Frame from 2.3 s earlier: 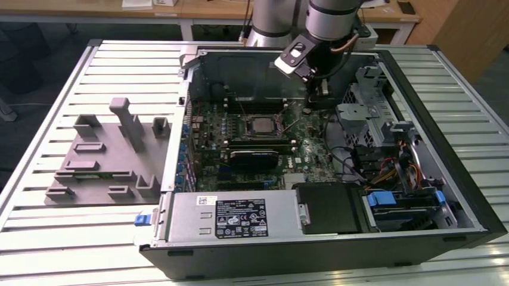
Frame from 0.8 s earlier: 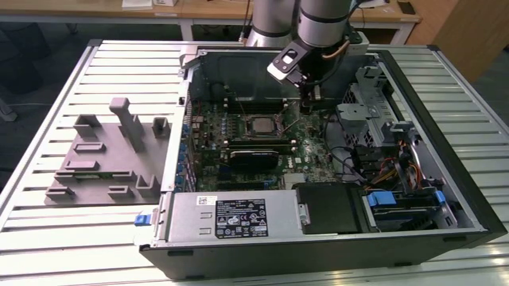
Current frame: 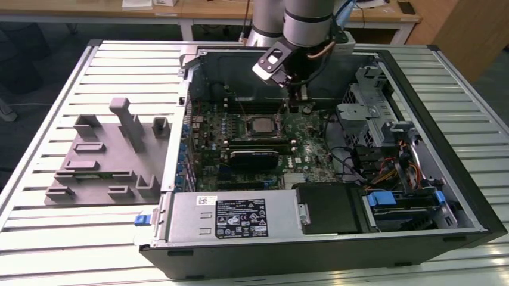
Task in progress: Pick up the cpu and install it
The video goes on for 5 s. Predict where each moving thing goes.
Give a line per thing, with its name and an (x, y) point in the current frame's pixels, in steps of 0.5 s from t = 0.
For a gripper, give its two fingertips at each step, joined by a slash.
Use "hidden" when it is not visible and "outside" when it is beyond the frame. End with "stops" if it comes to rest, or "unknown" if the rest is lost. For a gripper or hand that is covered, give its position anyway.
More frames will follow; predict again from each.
metal CPU socket retention lever: (285, 120) (281, 118) (277, 118) (274, 119) stops
gripper: (295, 111)/(295, 111) (288, 111)/(288, 111) (283, 111)/(283, 111) (276, 112)/(276, 111) (272, 112)/(272, 112) (269, 113)/(269, 112) stops

